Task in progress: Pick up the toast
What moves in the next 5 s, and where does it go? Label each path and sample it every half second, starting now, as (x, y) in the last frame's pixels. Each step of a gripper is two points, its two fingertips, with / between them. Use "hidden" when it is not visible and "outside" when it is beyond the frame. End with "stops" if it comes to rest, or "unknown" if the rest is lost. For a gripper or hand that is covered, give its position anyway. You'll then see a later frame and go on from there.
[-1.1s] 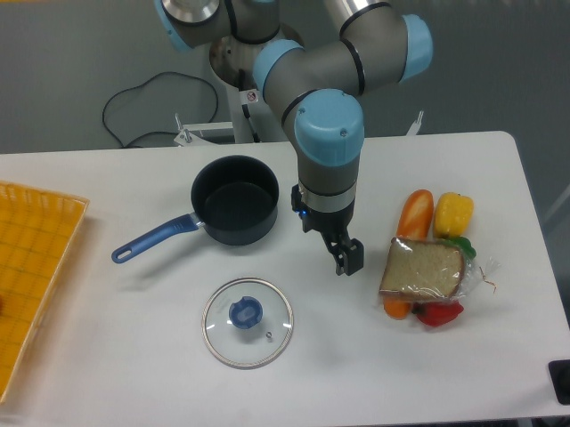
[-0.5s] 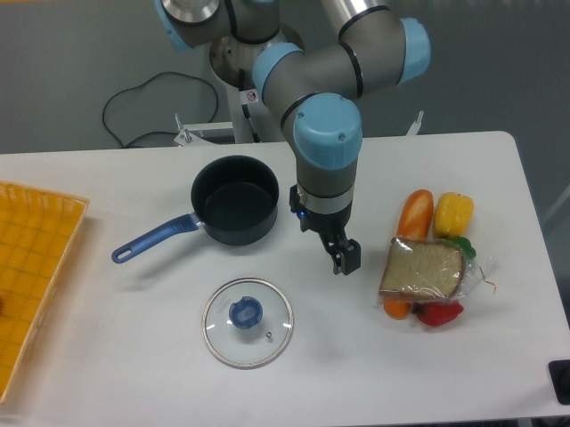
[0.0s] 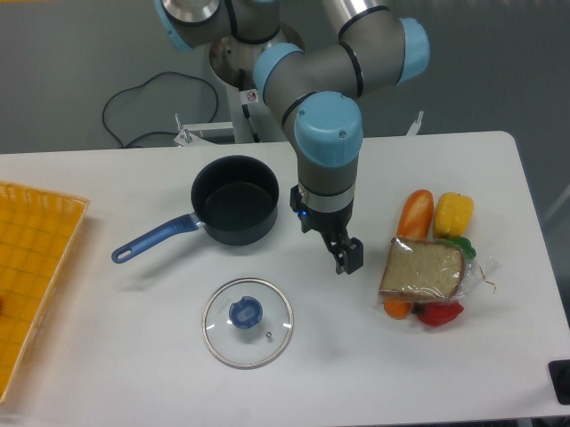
gripper: (341, 269)/(309, 231) (351, 276)/(317, 240) (384, 276)/(342, 246) (401, 276)/(360, 247) (430, 266)/(388, 236) (456, 266)/(412, 236) (469, 267)/(423, 235) (492, 280)/(444, 249) (509, 283)/(461, 252) (517, 289)/(469, 260) (515, 294)/(468, 265)

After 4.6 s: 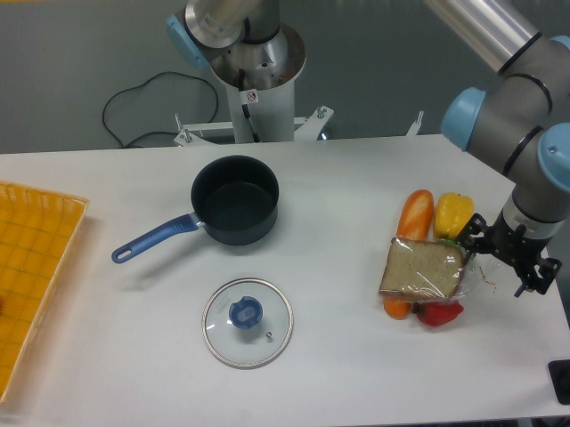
toast slice in plastic wrap: (423, 270) (423, 270) (423, 270) (421, 269) (409, 269) (399, 270) (395, 268) (387, 257) (376, 245) (362, 236) (352, 229)
gripper: (517, 291)/(469, 262) (516, 294)/(470, 265) (503, 290)/(457, 264) (491, 287)/(447, 261) (478, 283)/(443, 261) (470, 279)/(447, 265) (453, 273)/(449, 270) (440, 262)/(439, 261) (421, 237)/(420, 236) (403, 226)/(402, 225) (390, 211)/(388, 210)

